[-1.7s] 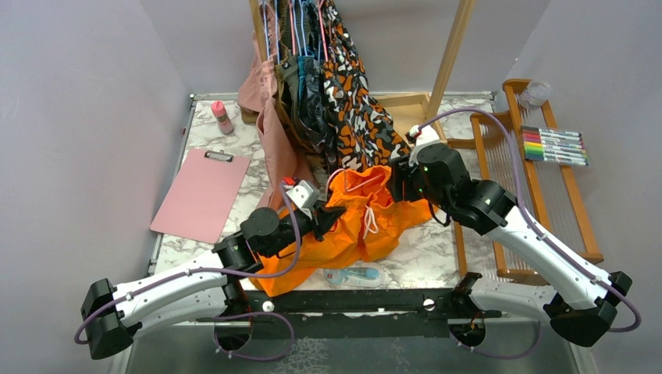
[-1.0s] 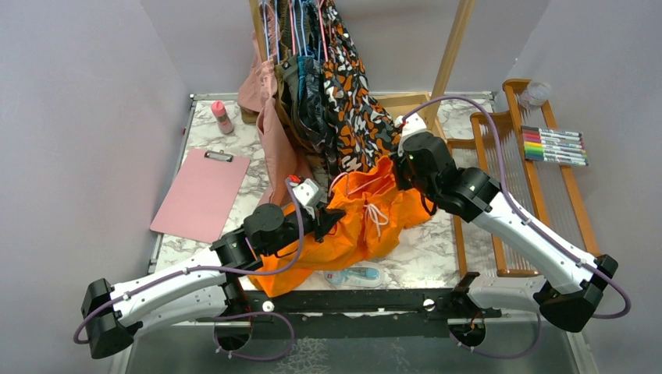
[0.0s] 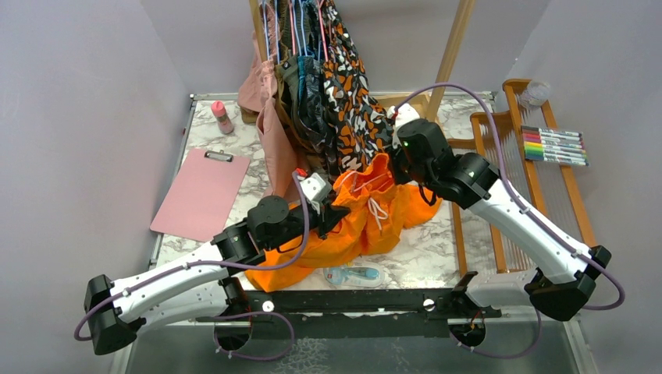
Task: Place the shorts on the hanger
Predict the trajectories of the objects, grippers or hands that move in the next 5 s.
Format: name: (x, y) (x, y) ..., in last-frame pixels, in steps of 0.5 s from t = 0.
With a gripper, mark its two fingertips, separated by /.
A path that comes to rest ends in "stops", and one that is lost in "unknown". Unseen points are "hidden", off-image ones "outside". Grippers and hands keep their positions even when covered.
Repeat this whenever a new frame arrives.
orange shorts: (341, 220) (339, 223) (336, 226) (333, 229) (336, 229) (331, 236) (332, 240) (335, 243) (334, 241) stops
pink wire hanger: (345, 202) (343, 204) (340, 206) (337, 208) (340, 213) (342, 219) (346, 219) (352, 216) (358, 214) (359, 214) (370, 214)
robot's left gripper: (348, 207)/(349, 208) (357, 201)/(359, 202) (349, 204)/(351, 205) (343, 205)/(344, 207) (343, 214)/(344, 216) (344, 222)/(345, 224) (342, 223)/(343, 226) (325, 220)/(330, 230) (319, 220)/(319, 220) (314, 205)/(314, 205) (303, 198)/(320, 218)
robot's right gripper: (390, 165)/(390, 165) (371, 182)/(371, 182) (358, 193)/(368, 189) (354, 202)/(371, 191) (370, 196)/(385, 180) (344, 215)/(351, 193) (331, 200)/(331, 200) (341, 193)/(341, 193) (350, 191)/(350, 191) (351, 200)/(351, 199) (367, 193)/(367, 193)

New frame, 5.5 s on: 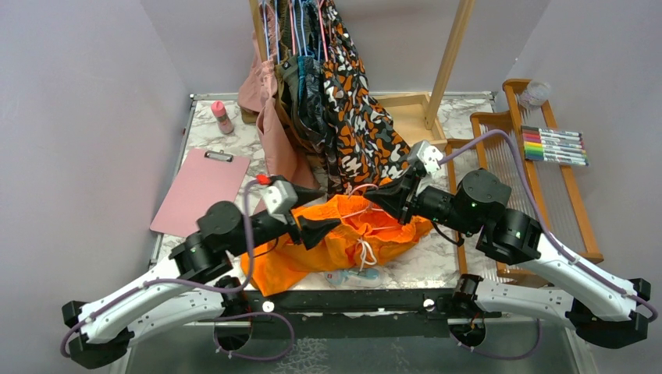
pink wire hanger: (369, 214) (371, 213) (371, 213) (368, 217) (365, 221) (363, 221) (343, 213) (335, 209) (334, 209) (332, 215) (332, 220)
robot's left gripper: (325, 193)/(340, 218) (323, 215)/(324, 217) (324, 191)/(338, 217) (350, 199)/(359, 228) (362, 208)/(366, 225) (367, 219)/(367, 219) (340, 201)/(340, 201) (336, 201)/(336, 201) (336, 201)/(337, 201) (333, 203)/(333, 203) (337, 222)/(337, 223)
robot's right gripper: (365, 192)/(365, 192) (374, 188)/(374, 188) (368, 189)/(368, 189) (363, 195)/(363, 195) (361, 201)/(361, 201) (358, 204)/(360, 198) (376, 194)/(390, 181) (375, 187)/(387, 180) (368, 191)/(371, 189) (377, 192)/(388, 181) (383, 206)/(392, 189)

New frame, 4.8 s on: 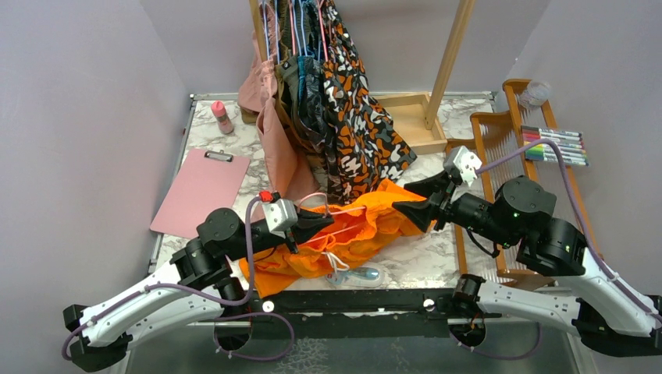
pink wire hanger: (330, 222) (335, 216) (337, 211) (333, 209) (326, 205) (333, 207) (341, 209) stops
robot's left gripper: (334, 218)/(334, 218) (334, 208)/(334, 208) (339, 202)/(339, 202) (335, 199)/(335, 199) (323, 194)/(323, 194) (333, 200)/(333, 200) (343, 206)/(343, 207) (342, 206)/(342, 206) (342, 205)/(342, 205) (338, 201)/(338, 201) (337, 199)/(337, 199)
robot's right gripper: (391, 201)/(401, 186) (377, 208)/(388, 194) (362, 201)/(376, 193) (362, 201)/(373, 195) (374, 194)/(374, 194) (383, 185)/(383, 185) (379, 176)/(380, 175) (372, 185)/(385, 174) (364, 195)/(376, 184) (369, 190)/(370, 190) (370, 200)/(375, 195)

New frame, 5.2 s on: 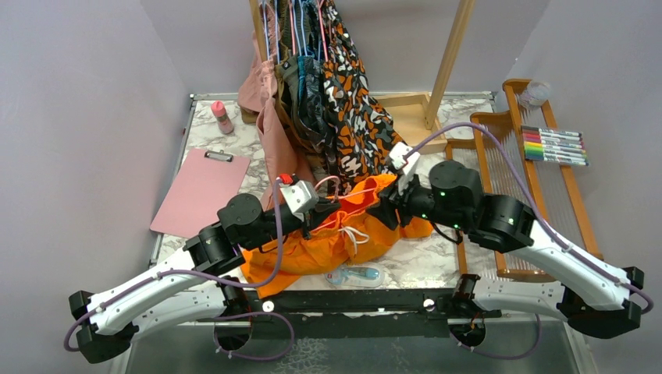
orange shorts: (334, 232) (334, 241) (337, 244) (339, 245) (340, 244) (338, 244) (339, 244) (339, 244) (342, 243) (352, 203) (355, 204)
pink wire hanger: (339, 210) (350, 227) (354, 232) (356, 231) (360, 228) (360, 229) (358, 230) (357, 231) (358, 228) (393, 180) (406, 182)
robot's left gripper: (340, 203)/(340, 203) (355, 229)/(355, 229) (359, 233)/(359, 233) (353, 221)/(356, 239) (346, 218)/(351, 237) (347, 231)/(347, 231) (342, 230)/(342, 230) (345, 236)/(345, 236) (344, 230)/(345, 238) (195, 153)/(220, 214) (242, 149)/(267, 198)
robot's right gripper: (366, 208)/(376, 195) (368, 226)/(371, 207) (353, 230)/(354, 218) (354, 215)/(354, 215) (357, 215)/(357, 214) (357, 214)/(357, 214) (363, 232)/(366, 212) (352, 233)/(355, 213) (350, 227)/(350, 226) (393, 169)/(393, 169) (361, 162)/(362, 161)

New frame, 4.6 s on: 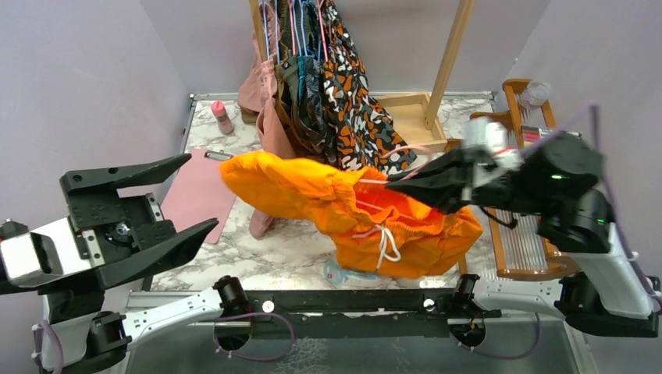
orange shorts: (358, 212) (354, 201) (357, 215) (364, 244) (364, 251) stops
pink wire hanger: (389, 190) (412, 179) (396, 186) (363, 211) (365, 221) (365, 220) (363, 220) (362, 220) (360, 221) (356, 222) (352, 223)
robot's left gripper: (191, 154)/(217, 214) (239, 145)/(266, 194) (176, 132)/(211, 186) (275, 154)/(295, 202) (345, 196)/(348, 226) (330, 213)/(330, 216) (326, 183)/(334, 222) (354, 197)/(356, 228) (355, 216)/(355, 216) (347, 212)/(347, 212) (348, 220)/(348, 221)
robot's right gripper: (383, 179)/(383, 178) (384, 144)/(384, 143) (368, 169)/(368, 168) (361, 207)/(361, 207) (361, 214)/(361, 214) (360, 213)/(360, 213) (357, 214)/(357, 213) (356, 215)/(356, 215) (354, 217)/(354, 211) (369, 228)/(371, 196) (356, 228)/(358, 202)

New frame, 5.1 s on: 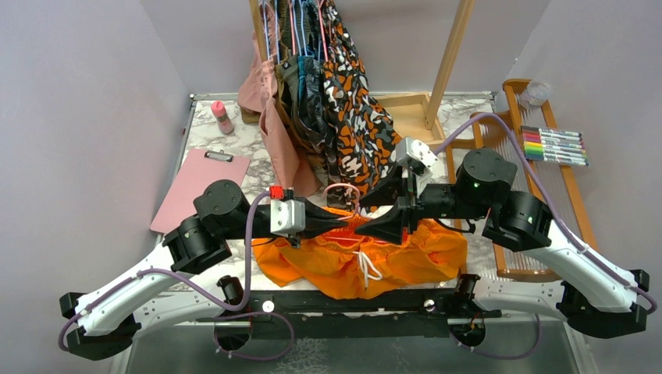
orange shorts: (360, 252) (361, 252) (361, 253) (361, 253) (376, 245) (403, 245) (414, 241) (416, 218) (418, 195) (452, 182) (474, 166)
pink wire hanger: (352, 223) (351, 223) (350, 224) (349, 224) (375, 211) (404, 199) (421, 178) (428, 150) (434, 122) (484, 114) (507, 90)
robot's left gripper: (348, 221)/(349, 221) (348, 221)/(349, 222) (347, 223)/(347, 224) (346, 222)/(346, 223) (337, 195)/(343, 233) (296, 175)/(312, 218) (296, 175)/(315, 213) (296, 187)/(316, 219) (296, 198)/(317, 223) (290, 194)/(313, 216) (284, 191)/(309, 211)
robot's right gripper: (354, 229)/(356, 204) (356, 235)/(355, 209) (353, 225)/(354, 205) (345, 218)/(345, 211) (357, 209)/(357, 209) (403, 187)/(403, 187) (418, 167)/(418, 167) (411, 119)/(411, 119) (434, 96)/(434, 96) (485, 101)/(485, 101) (509, 79)/(509, 79)

